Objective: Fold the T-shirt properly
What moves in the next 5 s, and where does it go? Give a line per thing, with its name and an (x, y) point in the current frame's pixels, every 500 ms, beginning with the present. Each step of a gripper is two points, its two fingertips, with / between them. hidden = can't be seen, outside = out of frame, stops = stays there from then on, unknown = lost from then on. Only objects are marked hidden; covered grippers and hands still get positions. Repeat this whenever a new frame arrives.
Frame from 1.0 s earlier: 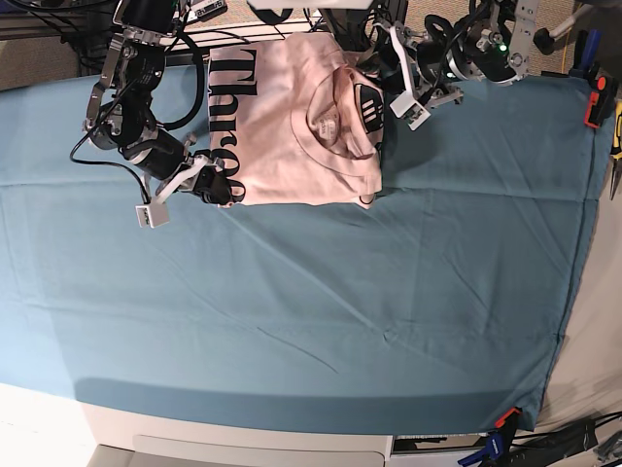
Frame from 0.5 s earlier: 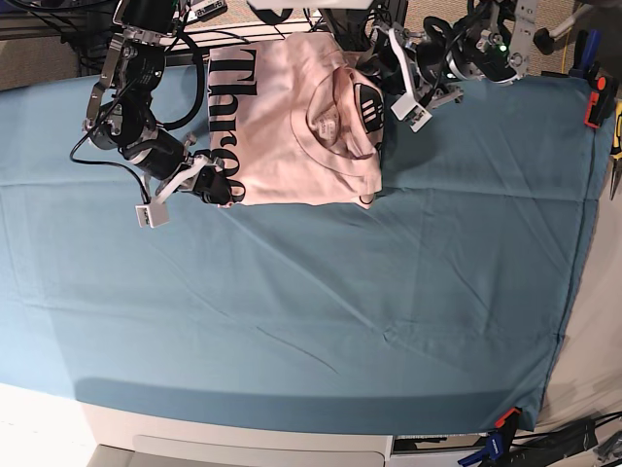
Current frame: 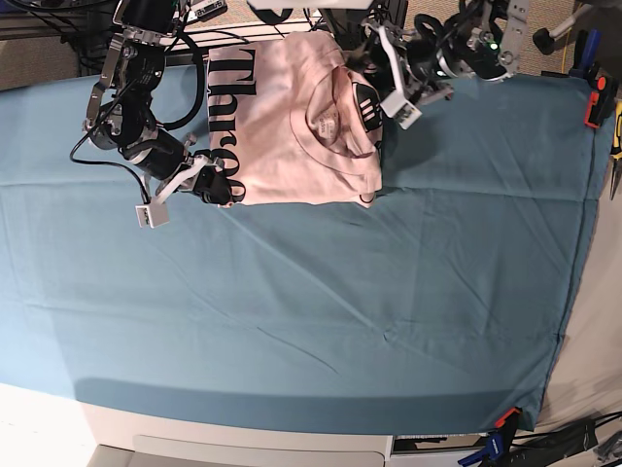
pink T-shirt with black print: (294, 123) (294, 122) (300, 129) (305, 134) (310, 145) (315, 160) (319, 170) (323, 174) (327, 177) stops
robot's left gripper: (373, 82)/(352, 65) (365, 64)/(363, 63) (383, 83)/(381, 82) (390, 114)/(388, 113) (400, 157)/(398, 156) (406, 205)/(404, 204) (398, 238)/(396, 237) (368, 243)/(366, 242) (391, 253)/(389, 252) (419, 268)/(395, 259) (469, 270)/(446, 261)
robot's right gripper: (234, 188)/(231, 189) (234, 188)/(231, 189) (234, 186)/(232, 186) (226, 175)/(223, 176) (230, 147)/(228, 147) (236, 130)/(234, 131) (248, 108)/(246, 108) (273, 105)/(271, 106) (273, 105)/(271, 106) (274, 105)/(270, 106) (218, 133)/(202, 138)

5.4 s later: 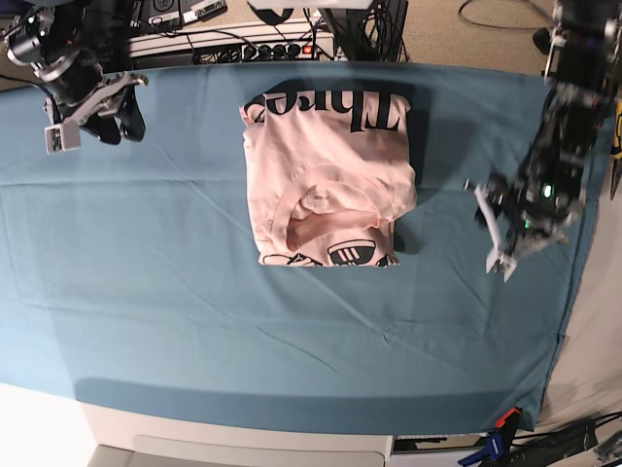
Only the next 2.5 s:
robot's left gripper: (505, 241)/(482, 229) (542, 94)/(521, 82) outside outside (432, 13)/(415, 12) (392, 27)/(391, 27)
robot's right gripper: (149, 124)/(128, 131) (152, 82)/(132, 89) (160, 29)/(141, 36) outside/(197, 1) (215, 12)/(199, 7) (216, 12)/(214, 11)

